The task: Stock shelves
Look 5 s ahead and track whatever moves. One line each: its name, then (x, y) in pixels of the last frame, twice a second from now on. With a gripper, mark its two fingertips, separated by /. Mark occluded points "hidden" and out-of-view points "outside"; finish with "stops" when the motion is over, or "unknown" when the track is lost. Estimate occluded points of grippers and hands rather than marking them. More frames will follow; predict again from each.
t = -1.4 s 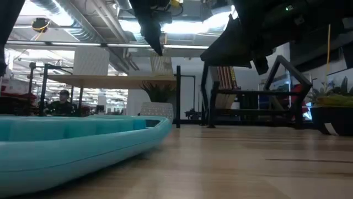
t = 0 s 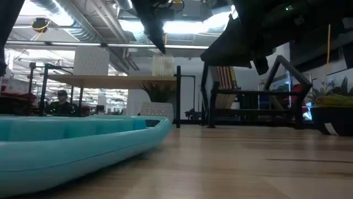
teal keyboard: (72, 148) (72, 148) (72, 148) (72, 148) (64, 146) (56, 135) (41, 94) (40, 68) (42, 112) (46, 116) (51, 119)
left gripper: (163, 53)/(165, 54) (153, 25)/(156, 27) outside outside outside (11, 39)/(12, 41) outside outside outside outside outside
right gripper: (201, 56)/(203, 61) (201, 58)/(203, 63) (196, 68)/(198, 81) (178, 106)/(185, 129) (111, 101)/(150, 133) (87, 102)/(110, 116) (76, 75)/(91, 83) (80, 61)/(91, 66) (79, 97)/(91, 101) (116, 63)/(125, 66) (154, 29)/(160, 32)

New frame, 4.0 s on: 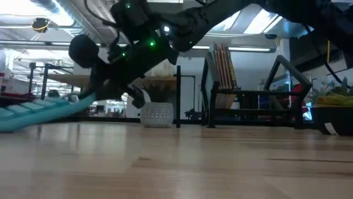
teal keyboard: (42, 112) (46, 116) (51, 119) (55, 121) (56, 121) (54, 120) (47, 120) (46, 120) (46, 120) (46, 120) (55, 120)
left gripper: outside outside outside (75, 127)/(79, 130) (81, 126)/(85, 128) (86, 125)/(90, 127) (83, 125)/(87, 126) (79, 122)/(82, 123) (39, 119)/(42, 120) (33, 124)/(37, 126) (35, 124)/(39, 125)
right gripper: (79, 97)/(91, 101) (116, 63)/(125, 66) (154, 29)/(160, 32) (183, 2)/(187, 5) (182, 2)/(185, 5) (181, 2)/(185, 6) (179, 2)/(183, 6) (179, 2)/(183, 5) (174, 2)/(181, 6) (155, 3)/(176, 14) (151, 4)/(175, 16)

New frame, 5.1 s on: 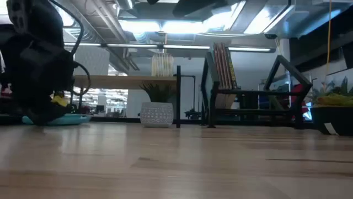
pink and white stapler: hidden hidden hidden hidden hidden hidden (343, 57) (292, 66) (206, 81) (120, 95) (86, 102)
left gripper: (36, 124)/(40, 125) (50, 122)/(54, 123) (59, 109)/(62, 111) (68, 96)/(69, 99) (70, 92)/(69, 97) (70, 93)/(67, 98) (67, 65)/(65, 69) outside outside outside (37, 66)/(35, 70)
right gripper: (151, 4)/(175, 16) outside outside outside outside outside outside outside outside (87, 83)/(106, 86) (85, 83)/(107, 86)

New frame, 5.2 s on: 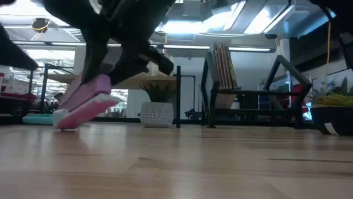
pink and white stapler: (86, 103) (82, 114) (98, 100) (108, 101) (108, 111) (107, 111) (104, 111) (100, 111) stops
left gripper: (37, 66)/(35, 70) (75, 93)/(73, 96) (50, 73)/(48, 76) (19, 62)/(15, 66) (14, 57)/(10, 62) (12, 61)/(8, 66) (8, 67)/(4, 71) (5, 67)/(2, 71) outside (24, 37)/(22, 41) (92, 36)/(89, 42)
right gripper: (84, 83)/(107, 85) (76, 110)/(96, 115) (95, 94)/(108, 99) (107, 96)/(117, 100) (101, 99)/(120, 103) (100, 99)/(123, 100) (106, 115)/(116, 117) (96, 119)/(99, 124) (156, 96)/(158, 100) (246, 66)/(248, 69) outside

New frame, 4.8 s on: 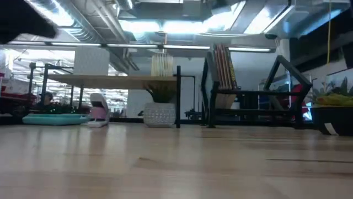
black succulent planter: (340, 112) (340, 112) (340, 111) (340, 111) (339, 111) (338, 111) (332, 111) (329, 111) stops
left gripper: (56, 32)/(54, 38) (146, 42)/(143, 48) (137, 75)/(134, 80) (133, 78)/(130, 84) (133, 78)/(130, 84) (133, 78)/(130, 84) (133, 78)/(130, 84) (144, 61)/(141, 67) (149, 48)/(147, 54) (146, 45)/(143, 52) (143, 43)/(140, 50)
right gripper: outside outside outside outside outside outside (315, 133)/(319, 137) (294, 92)/(298, 95) (287, 72)/(293, 73) (299, 83)/(309, 83) (312, 95)/(325, 93)

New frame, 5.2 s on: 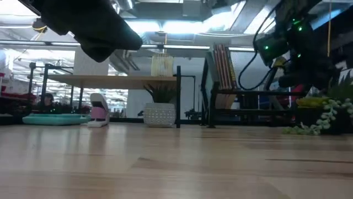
black succulent planter: (328, 111) (327, 111) (331, 109) (331, 109) (331, 109) (327, 109) (308, 107) (285, 97) (252, 64) (209, 45) (166, 42)
left gripper: (142, 42)/(138, 49) (143, 41)/(139, 49) (143, 41)/(139, 49) (207, 9)/(204, 13) (250, 55)/(247, 58) (268, 100)/(265, 104) (267, 114)/(263, 122) (256, 111)/(252, 121) (230, 85)/(226, 96) (192, 65)/(188, 75) (151, 59)/(146, 66)
right gripper: (317, 99)/(332, 97) (310, 97)/(322, 96) (291, 83)/(296, 84) outside outside (342, 115)/(349, 119) (328, 117)/(334, 123) (307, 113)/(312, 121) (270, 90)/(275, 97) (223, 72)/(228, 79) (176, 66)/(180, 71)

